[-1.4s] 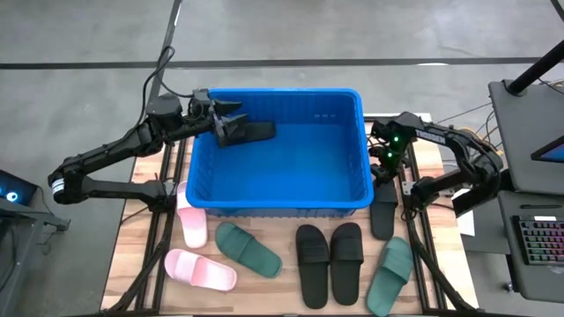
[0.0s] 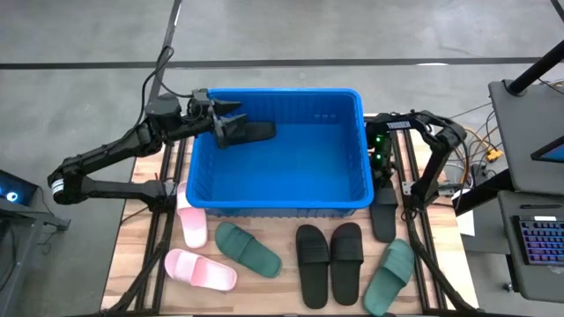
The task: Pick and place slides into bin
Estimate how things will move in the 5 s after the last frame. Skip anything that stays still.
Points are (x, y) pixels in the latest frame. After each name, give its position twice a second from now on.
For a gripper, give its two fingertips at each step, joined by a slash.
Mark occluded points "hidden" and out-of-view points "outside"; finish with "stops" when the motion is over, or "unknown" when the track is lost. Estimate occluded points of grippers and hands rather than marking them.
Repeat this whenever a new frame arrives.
black slide sandal: (383, 210) (385, 210) (386, 210) (389, 194) (390, 177) (390, 159) (392, 139) (395, 118) (391, 93) (365, 75) (333, 70)
robot's left gripper: (241, 104)/(246, 113) (241, 103)/(246, 113) (241, 103)/(246, 113) (241, 103)/(246, 113) (241, 103)/(246, 113) (241, 103)/(246, 113) (241, 103)/(246, 113) (241, 103)/(246, 113) (241, 102)/(246, 113) (247, 97)/(251, 106) (261, 95)/(262, 106)
robot's right gripper: (374, 193)/(379, 191) (376, 193)/(378, 193) (379, 191)/(379, 191) (383, 179)/(383, 179) (384, 169)/(384, 169) (385, 152)/(385, 152) (389, 132)/(389, 132) (394, 112)/(394, 112) (402, 90)/(402, 90) (384, 66)/(384, 66) (349, 66)/(349, 66)

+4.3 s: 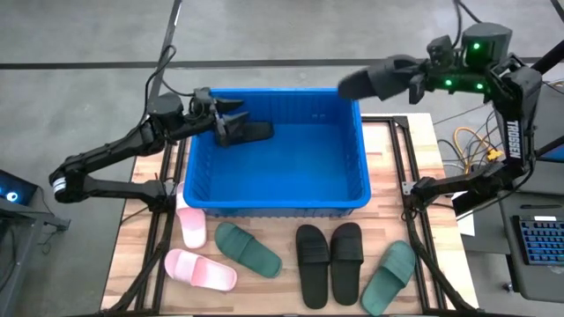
black slide sandal: (381, 78) (343, 70) (326, 74) (321, 77) (316, 89) (314, 97) (313, 94) (310, 88) (307, 83) (302, 83) (299, 83)
robot's left gripper: (244, 101)/(248, 111) (257, 93)/(257, 102) (260, 88)/(264, 103) (287, 84)/(292, 97) (301, 87)/(302, 95) (308, 97)/(308, 104) (295, 91)/(300, 102) (297, 102)/(302, 113) (299, 95)/(305, 104) (301, 89)/(308, 97) (303, 89)/(303, 90)
robot's right gripper: (391, 74)/(391, 74) (360, 62)/(360, 62) (342, 70)/(342, 70) (339, 70)/(339, 70) (330, 84)/(330, 84) (323, 90)/(323, 90) (328, 82)/(328, 82) (327, 71)/(327, 71) (322, 78)/(322, 78) (320, 83)/(320, 83) (317, 87)/(317, 87)

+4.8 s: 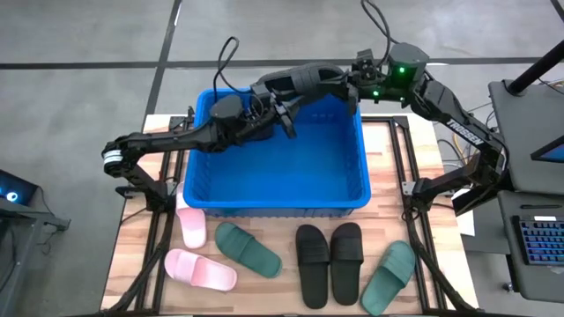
black slide sandal: (300, 83) (297, 83) (282, 94) (262, 108) (251, 119) (246, 122) (242, 123) stops
robot's left gripper: (301, 87)/(304, 91) (302, 89)/(302, 89) (287, 94)/(287, 94) (266, 110)/(266, 110) (261, 119)/(261, 119) (259, 119)/(259, 119) (251, 113)/(251, 113) (247, 118)/(247, 118) (244, 116)/(247, 115) (241, 117)/(249, 115) (241, 111)/(248, 109)
robot's right gripper: (318, 86)/(318, 86) (318, 85)/(318, 85) (320, 80)/(322, 76) (325, 76)/(329, 70) (341, 75)/(344, 70) (353, 77)/(355, 72) (354, 80)/(355, 76) stops

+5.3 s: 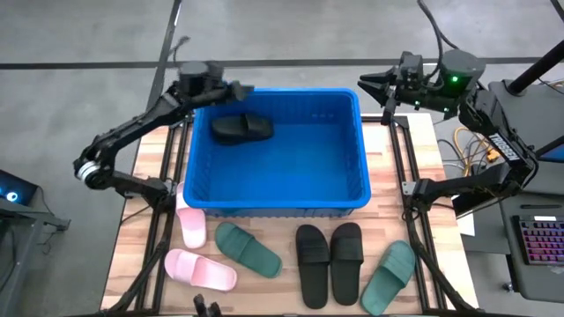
robot's left gripper: (248, 87)/(253, 87) (236, 82)/(236, 83) (256, 114)/(256, 114) (262, 139)/(262, 139) (263, 142)/(263, 142) (257, 147)/(257, 147) (225, 170)/(225, 170) (223, 180)/(213, 185) (227, 193)/(216, 194) (238, 145)/(236, 157) (220, 164)/(219, 175)
robot's right gripper: (357, 82)/(359, 79) (358, 104)/(358, 100) (385, 150)/(381, 146) (353, 156)/(352, 153) (320, 198)/(320, 193) (312, 251)/(313, 236) (309, 251)/(309, 238) (308, 249)/(309, 236) (309, 249)/(310, 236) (306, 226)/(309, 214) (305, 214)/(309, 201)

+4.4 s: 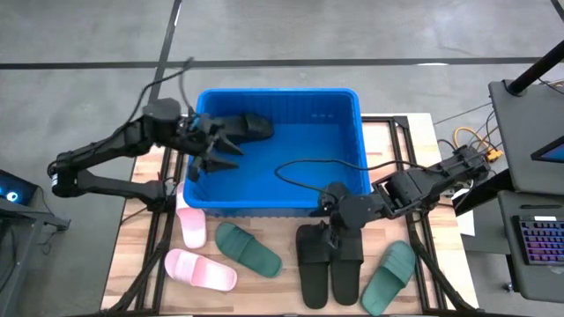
black slide sandal: (241, 127) (241, 127) (241, 127) (241, 127) (241, 127) (241, 127) (245, 128) (250, 130) (255, 133) stops
black slide sandal: (244, 132) (244, 132) (244, 132) (244, 132) (244, 132) (244, 132) (248, 134) (253, 136) (257, 138) stops
blue plastic bin: (277, 151) (277, 151) (277, 151) (277, 151) (277, 151) (277, 151) (283, 153) (290, 154) (298, 156) stops
robot's left gripper: (243, 153)/(238, 163) (223, 159)/(222, 171) (211, 176)/(211, 186) (192, 189)/(193, 199) (179, 198)/(178, 208) (180, 188)/(180, 196) (178, 192)/(178, 192) (191, 189)/(191, 189) (210, 179)/(210, 179) (199, 183)/(199, 184) (182, 188)/(183, 197)
robot's right gripper: (306, 229)/(309, 216) (306, 218)/(310, 205) (305, 211)/(309, 198) stops

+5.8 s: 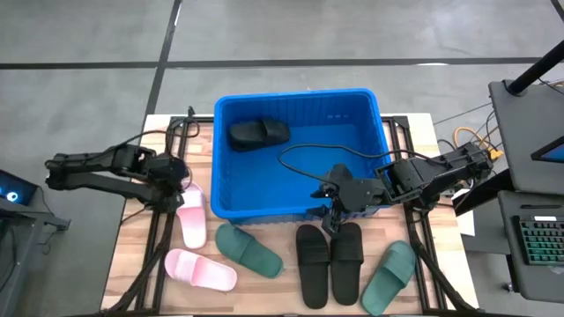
robot's left gripper: (185, 190)/(186, 193) (187, 204)/(188, 207) (185, 201)/(186, 210) (185, 199)/(186, 206) (184, 204)/(185, 211) (181, 206)/(183, 213) (182, 209)/(185, 216) (183, 205)/(185, 210) (182, 202)/(185, 207) stops
robot's right gripper: (308, 210)/(311, 197) (308, 210)/(311, 197) (310, 210)/(314, 197) (313, 210)/(317, 197) (313, 209)/(317, 196) (313, 209)/(317, 196) (313, 209)/(317, 196) (312, 209)/(317, 196) (311, 206)/(315, 194) (310, 193)/(313, 181) (313, 191)/(316, 178)

